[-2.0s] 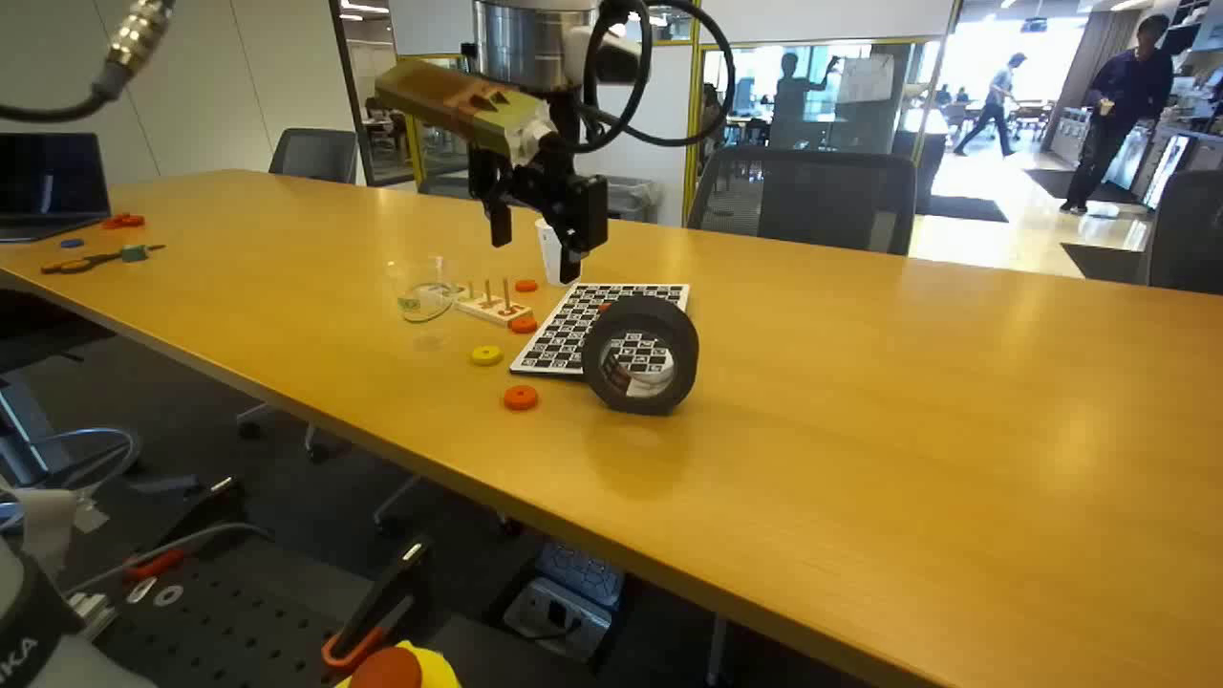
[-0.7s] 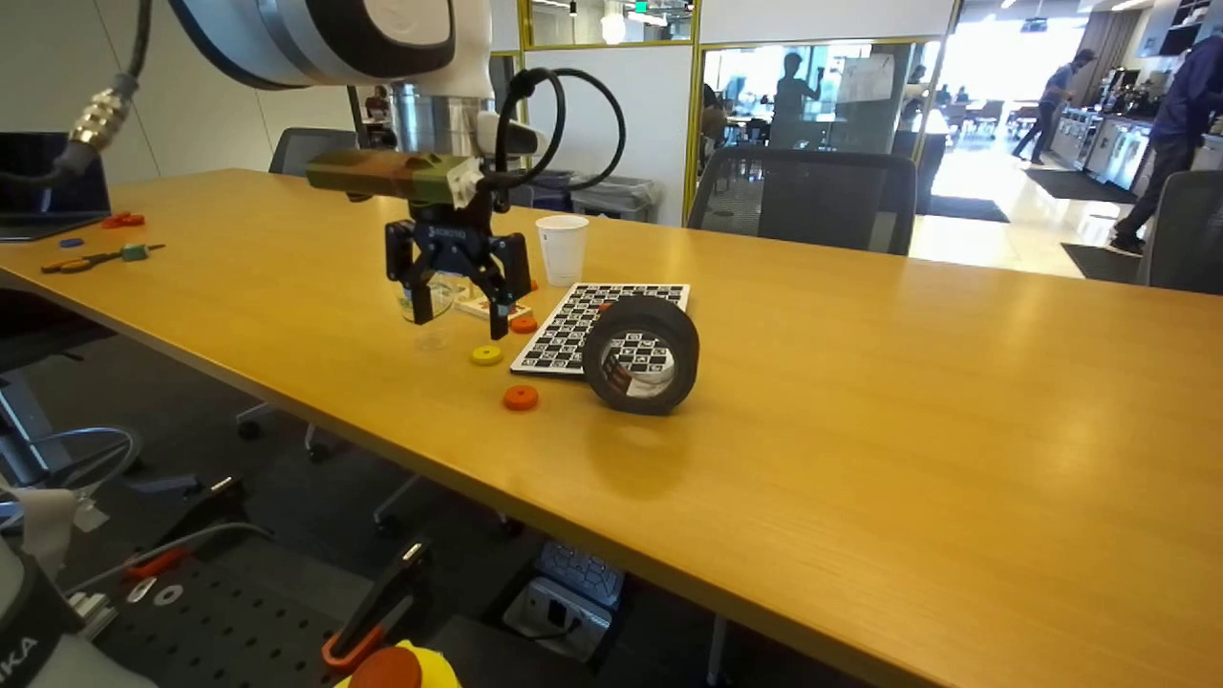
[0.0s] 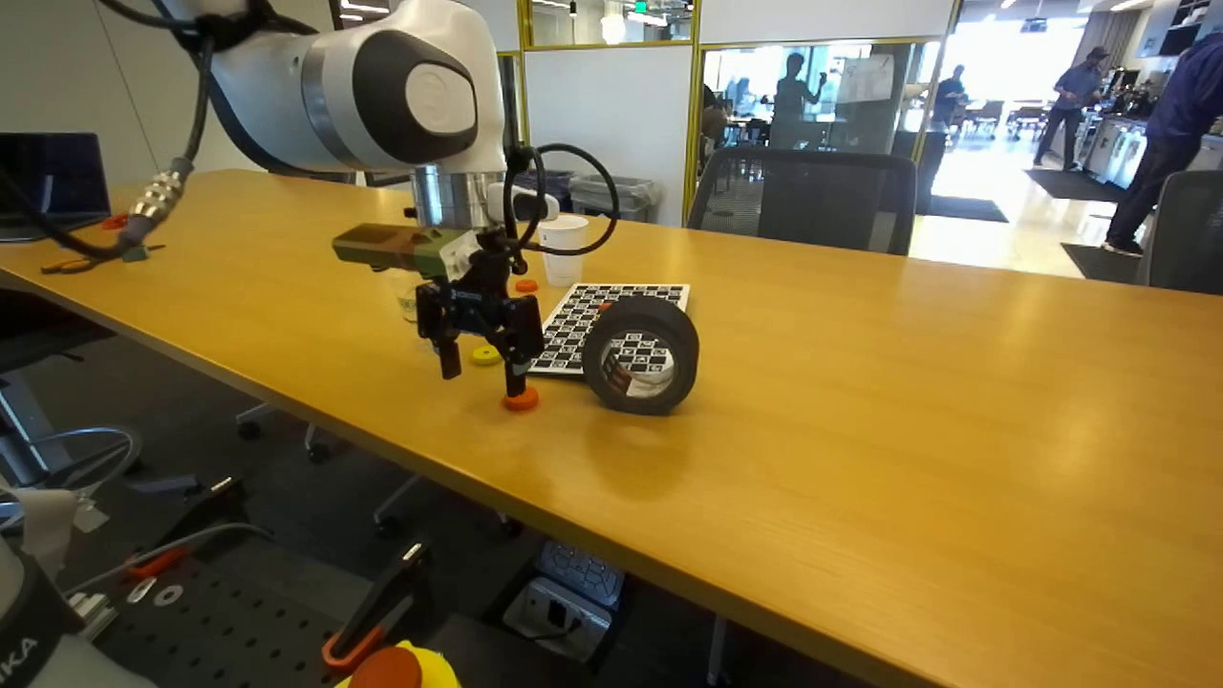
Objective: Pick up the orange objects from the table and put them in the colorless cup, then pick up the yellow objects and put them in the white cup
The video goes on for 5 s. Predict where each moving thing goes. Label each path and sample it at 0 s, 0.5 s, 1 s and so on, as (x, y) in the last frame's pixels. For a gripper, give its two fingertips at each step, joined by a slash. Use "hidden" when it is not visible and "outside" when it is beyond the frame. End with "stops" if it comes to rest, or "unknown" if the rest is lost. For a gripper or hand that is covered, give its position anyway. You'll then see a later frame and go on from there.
gripper: (514, 392)/(454, 377) (537, 409)/(483, 390) (545, 415)/(496, 391) (542, 416)/(497, 386) (542, 416)/(497, 384) (537, 418)/(492, 386) (536, 416)/(489, 387) (540, 412)/(492, 383) (542, 408)/(494, 381) (531, 407)/(508, 394) (535, 385)/(511, 376)

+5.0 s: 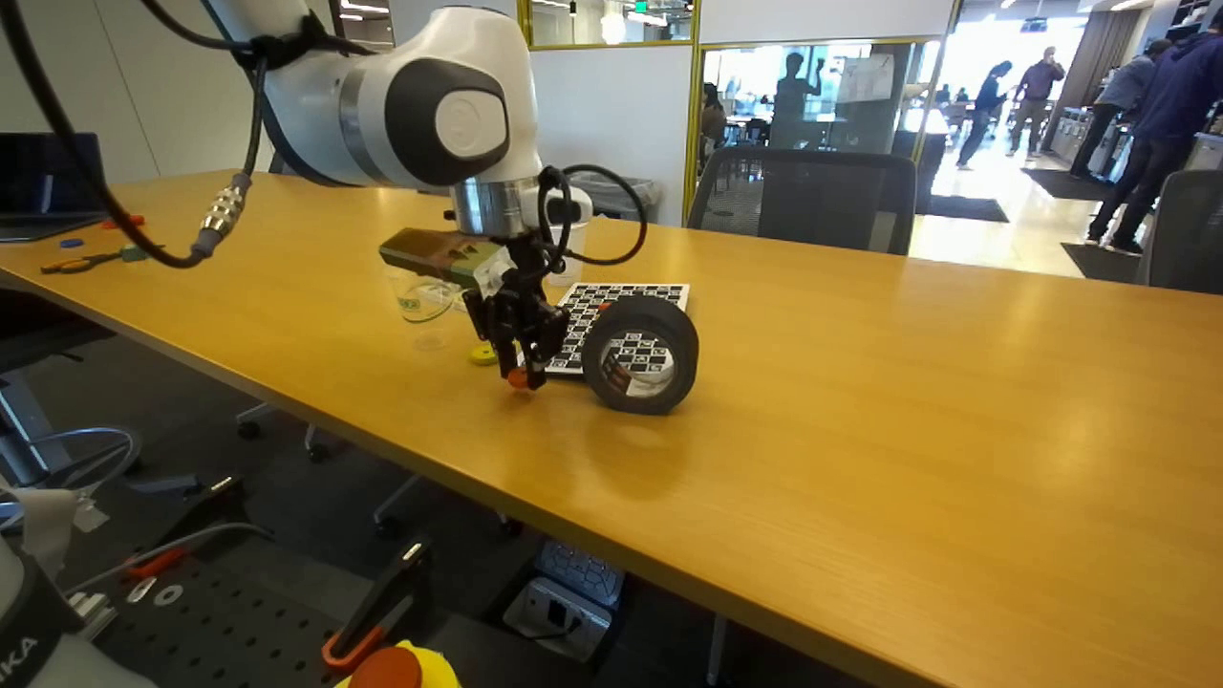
orange ring: (522, 378) (499, 288) (469, 248) (441, 246) (429, 254) (428, 312) (428, 338) stops
gripper: (535, 385)/(511, 376) (518, 284)/(491, 283) (485, 247)/(456, 250) (458, 248)/(428, 251) (444, 257)/(413, 260) (454, 256)/(400, 262) (478, 242)/(411, 260) (489, 248)/(419, 270) (505, 276)/(437, 300) (518, 311)/(457, 338) (515, 333)/(456, 360)

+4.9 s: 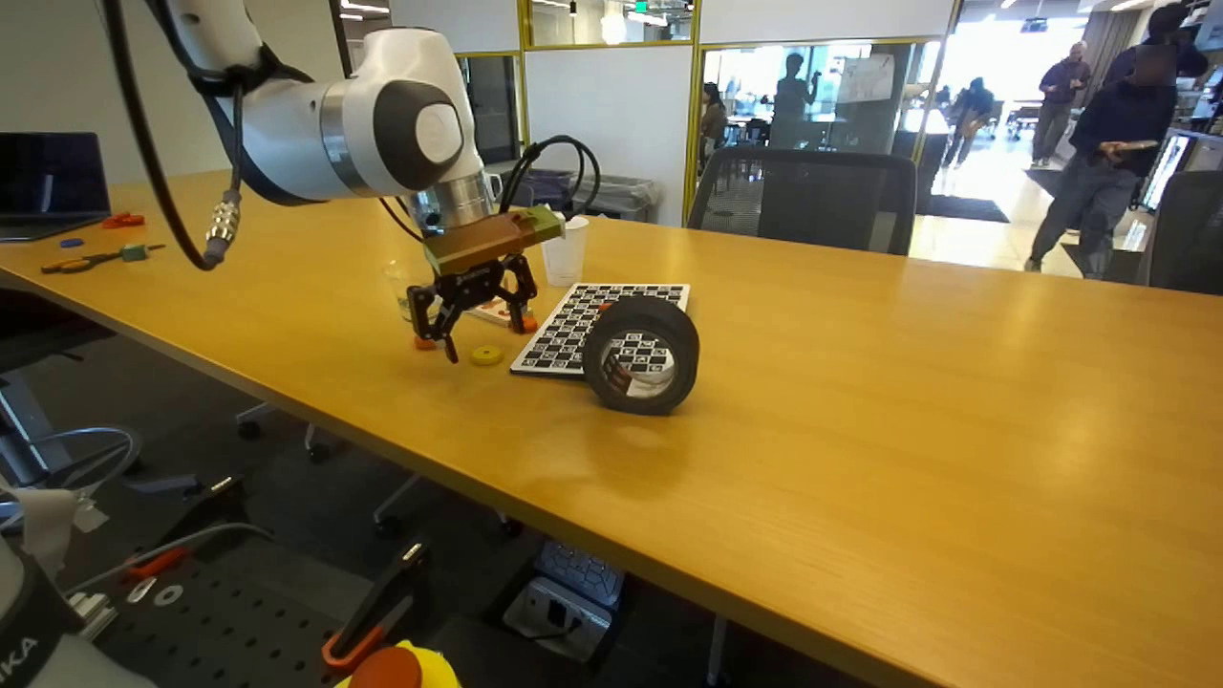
yellow ring: (485, 355) (485, 355) (485, 355) (485, 355) (486, 355) (489, 354) (499, 345) (544, 256) (579, 201) (575, 206) (566, 203)
gripper: (515, 332)/(455, 359) (519, 335)/(461, 361) (522, 339)/(466, 364) (521, 341)/(465, 365) (517, 344)/(459, 367) (512, 349)/(469, 366) (509, 347)/(483, 356) (556, 257)/(533, 268) (588, 200)/(569, 211) (583, 206)/(566, 215) (574, 202)/(558, 210)

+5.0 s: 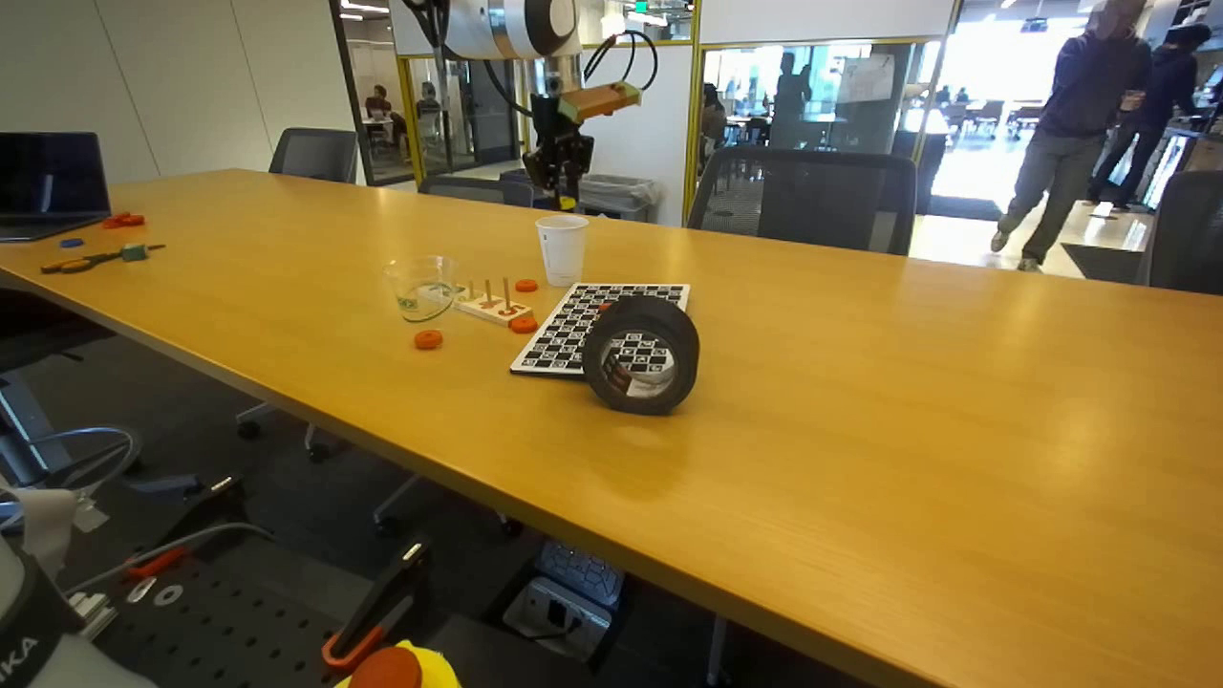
gripper: (574, 202)/(558, 210) (579, 204)/(552, 214) (573, 201)/(528, 209) (545, 191)/(492, 194) (522, 215)/(472, 213) (512, 251)/(473, 240) (517, 271)/(493, 253) (527, 282)/(506, 266) (534, 285)/(511, 273) stops

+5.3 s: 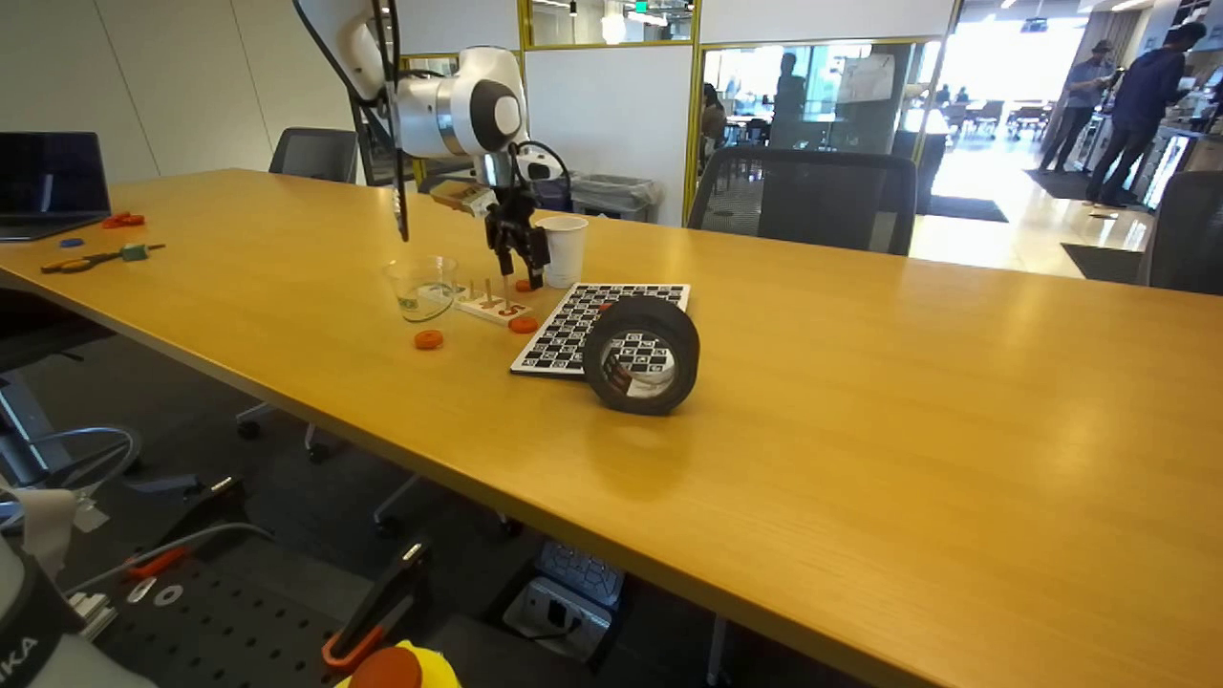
orange ring: (526, 285) (526, 285) (526, 285) (526, 285) (523, 278) (517, 264) (479, 233) (431, 209) (396, 228) (407, 252) (423, 300)
gripper: (537, 287)/(509, 275) (539, 290)/(510, 277) (541, 291)/(512, 278) (539, 292)/(514, 281) (535, 291)/(521, 285) (529, 275)/(512, 274) (507, 228)/(486, 229) (446, 209)/(420, 210) (410, 233)/(381, 233) (427, 248)/(398, 247) (449, 253)/(405, 249)

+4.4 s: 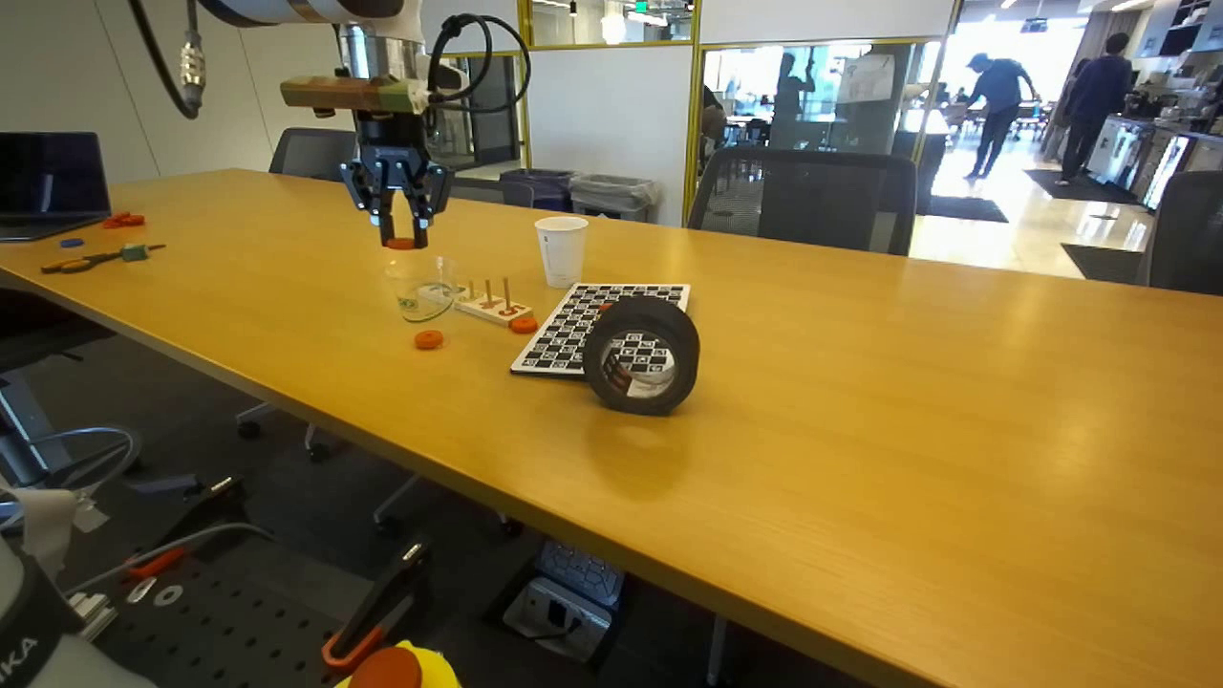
orange ring: (403, 243) (420, 291) (434, 333) stops
gripper: (422, 247)/(393, 245) (444, 252)/(408, 249) (469, 248)/(404, 243) (552, 230)/(486, 233) (622, 233)/(556, 244) (650, 265)/(589, 276) (664, 283)/(605, 293) (660, 283)/(603, 292) (649, 291)/(591, 297) (642, 299)/(585, 302) (641, 302)/(584, 304)

